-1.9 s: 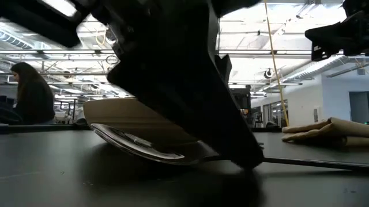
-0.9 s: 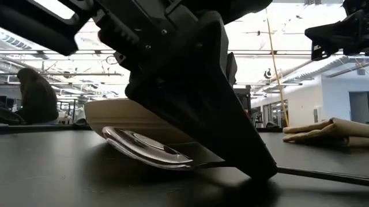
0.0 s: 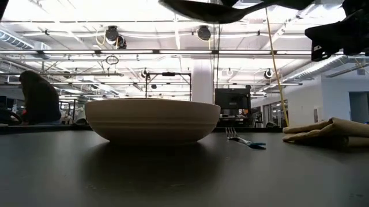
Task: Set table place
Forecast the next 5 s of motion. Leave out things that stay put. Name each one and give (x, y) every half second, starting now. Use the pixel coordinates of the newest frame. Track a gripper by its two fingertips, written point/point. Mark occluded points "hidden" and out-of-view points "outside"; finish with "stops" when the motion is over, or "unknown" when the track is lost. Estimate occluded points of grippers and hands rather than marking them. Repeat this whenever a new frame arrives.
metal spoon: (268, 3) hidden hidden hidden (179, 33) (178, 52) (177, 58) (180, 73) (185, 91) (185, 95) (183, 98)
left gripper: (307, 5)/(300, 4) outside outside outside (185, 34)/(183, 32) (185, 51)/(183, 50) (183, 56)/(180, 56) (185, 73)/(182, 72) (186, 92)/(183, 91) (185, 97)/(182, 96) (184, 99)/(181, 98)

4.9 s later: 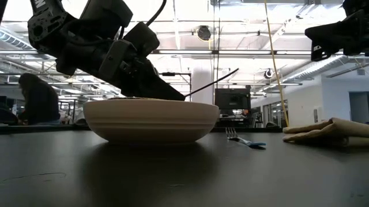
metal spoon: (184, 97) (181, 100) (172, 97) stops
left gripper: (184, 98)/(182, 98) (183, 102)/(180, 100) (182, 90)/(177, 89) (155, 16)/(152, 19) (127, 21)/(127, 24) (105, 36)/(107, 37) (94, 46)/(96, 47) (85, 47)/(88, 48) (82, 47)/(84, 49) (79, 49)/(81, 51) (80, 47)/(82, 48)

